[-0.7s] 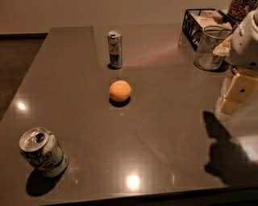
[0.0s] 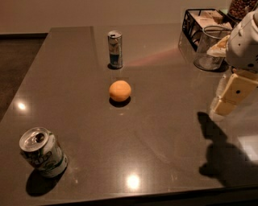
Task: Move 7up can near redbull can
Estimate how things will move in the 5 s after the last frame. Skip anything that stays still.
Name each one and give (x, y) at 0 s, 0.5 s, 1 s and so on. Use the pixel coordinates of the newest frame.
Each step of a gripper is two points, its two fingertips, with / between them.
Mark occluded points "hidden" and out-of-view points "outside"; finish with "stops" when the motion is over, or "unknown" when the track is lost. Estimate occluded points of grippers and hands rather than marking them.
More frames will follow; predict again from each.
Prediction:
7up can: (44, 152) (44, 152) (44, 152) (44, 152) (44, 152) (44, 152) (44, 152) (44, 152) (43, 153) (40, 152) (40, 137)
robot gripper: (208, 53)/(215, 119) (180, 60)/(189, 129) (151, 69)/(159, 141) (129, 78)/(133, 153) (120, 83)/(119, 159) (101, 93)/(95, 173) (82, 102)/(72, 183) (64, 110)/(48, 193) (47, 122)/(32, 183) (33, 130)/(21, 170) (35, 114)/(20, 149)

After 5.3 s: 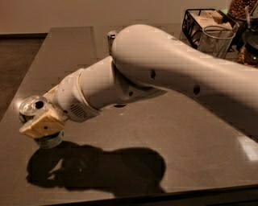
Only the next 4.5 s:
7up can: (41, 122) (46, 94) (54, 73) (66, 61) (81, 59) (96, 57) (109, 56) (115, 54) (121, 54) (125, 56)
robot gripper: (39, 99)/(21, 131) (45, 75)/(27, 98) (54, 56)/(37, 75) (66, 45)/(49, 61) (82, 44)/(66, 58) (97, 42)/(82, 55) (110, 41)/(96, 54) (115, 41)/(102, 52) (122, 41)/(108, 51) (126, 43)/(112, 54)

